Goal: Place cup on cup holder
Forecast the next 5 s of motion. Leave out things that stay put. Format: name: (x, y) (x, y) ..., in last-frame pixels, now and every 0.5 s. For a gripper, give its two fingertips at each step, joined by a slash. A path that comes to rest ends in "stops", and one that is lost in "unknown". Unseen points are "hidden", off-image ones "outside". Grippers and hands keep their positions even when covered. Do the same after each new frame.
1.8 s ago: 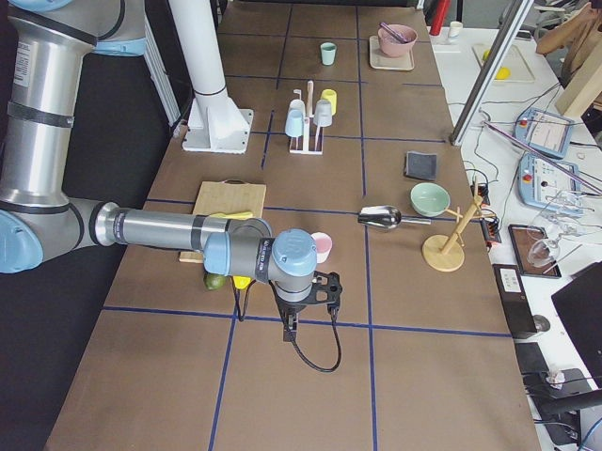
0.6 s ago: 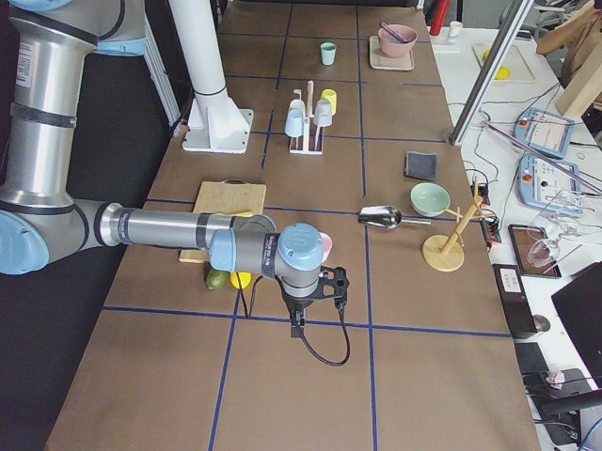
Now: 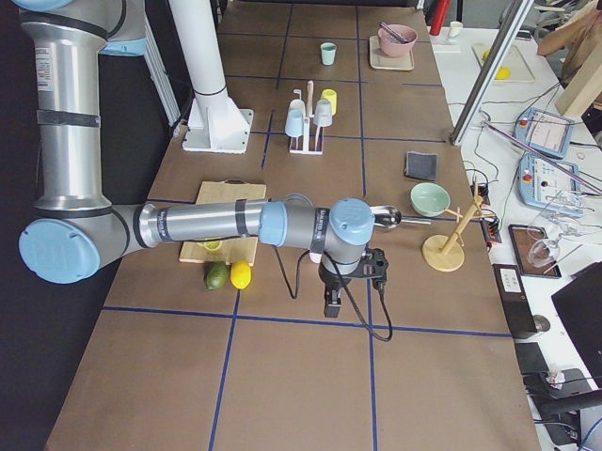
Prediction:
robot's left gripper: outside outside/(345, 6) (351, 12)/(345, 21) (349, 27)/(344, 36) (345, 42)/(340, 51) (340, 52)/(335, 60) (336, 52)/(332, 61) (331, 50)/(328, 60) (329, 51)/(325, 60) (328, 50)/(325, 60) (325, 54)/(324, 61)
robot's right gripper: (328, 279)/(328, 312) (353, 253)/(354, 282) (361, 237)/(362, 265) (353, 236)/(352, 262) (339, 235)/(339, 259) (333, 236)/(332, 260) (327, 239)/(326, 263) (322, 240)/(322, 264) (319, 239)/(319, 263) (315, 239)/(316, 263) (314, 244)/(314, 261)

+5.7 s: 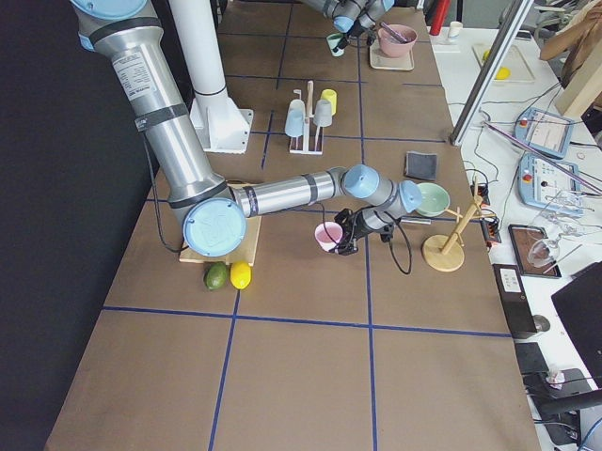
pink cup: (328, 236) (345, 222) (361, 207) (371, 195) (377, 183) (366, 159) (354, 134) (349, 114) (349, 98) (344, 97) (339, 98)
mint green cup: (336, 44) (351, 45) (366, 46) (370, 48) (368, 50) (342, 53) (316, 56) (302, 63) (296, 74) (297, 79) (298, 83)
robot's left gripper: (343, 45)/(340, 50) (357, 45)/(351, 49) (369, 50)/(360, 52) (376, 50)/(364, 52) (378, 55)/(363, 58) (360, 68)/(344, 72) (326, 58)/(310, 62) (298, 65)/(283, 67) (303, 74)/(288, 77) (305, 81)/(291, 83) (306, 84)/(292, 87)
robot's right gripper: (338, 220)/(342, 238) (346, 203)/(356, 219) (355, 196)/(370, 209) (366, 190)/(384, 196) (370, 174)/(389, 179) (366, 152)/(385, 157) (350, 121)/(368, 126) (348, 88)/(365, 94) (349, 79)/(366, 82) (339, 83)/(355, 84) (333, 88)/(349, 89)

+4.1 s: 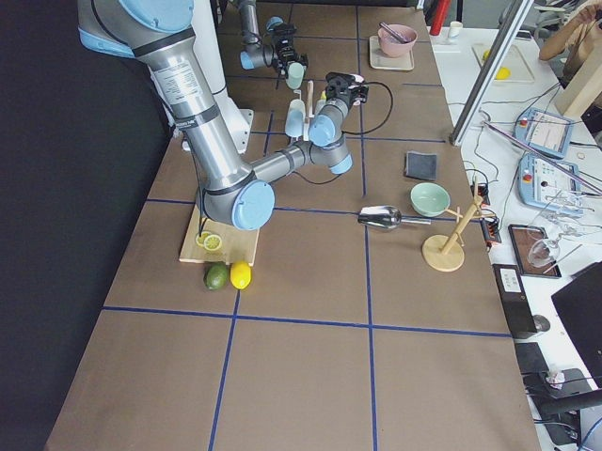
pink cup: (349, 96) (344, 97) (338, 98) (333, 102) (329, 107) (325, 113) (325, 120) stops
mint green cup: (295, 75) (297, 79) (298, 84) (295, 91) stops
robot's left gripper: (304, 75)/(289, 77) (306, 81)/(291, 84) (306, 84)/(292, 87) (307, 84)/(292, 87) (309, 81)/(288, 85) (321, 63)/(300, 68) (336, 39)/(316, 48) (340, 30)/(323, 42) (349, 28)/(333, 41) (349, 16)/(337, 28) (345, 0)/(340, 11)
robot's right gripper: (348, 79)/(365, 83) (338, 84)/(354, 85) (333, 89)/(348, 90) (328, 93)/(343, 94) (323, 95)/(338, 96) (318, 99)/(333, 101) (314, 100)/(334, 102) (322, 100)/(343, 102) (345, 100)/(366, 102) (362, 115)/(384, 118) (370, 137)/(391, 144)

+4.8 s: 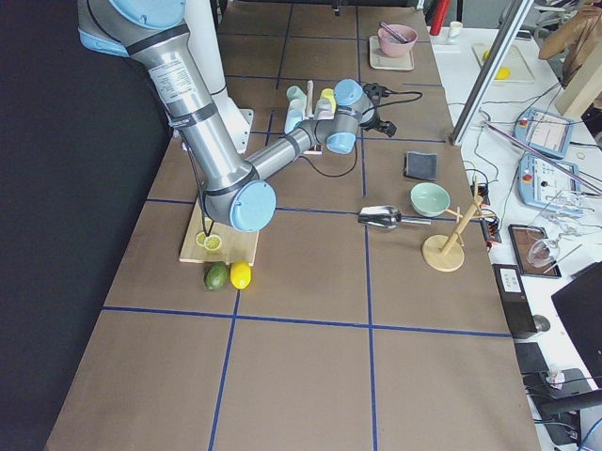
robot's left gripper: (346, 8)/(338, 18) outside/(341, 4) outside outside stops
robot's right gripper: (369, 127)/(390, 132) (367, 146)/(387, 155) (364, 160)/(383, 172) (372, 181)/(389, 197) (384, 204)/(396, 226) (360, 252)/(363, 282) (313, 282)/(311, 315) (305, 286)/(302, 319) stops

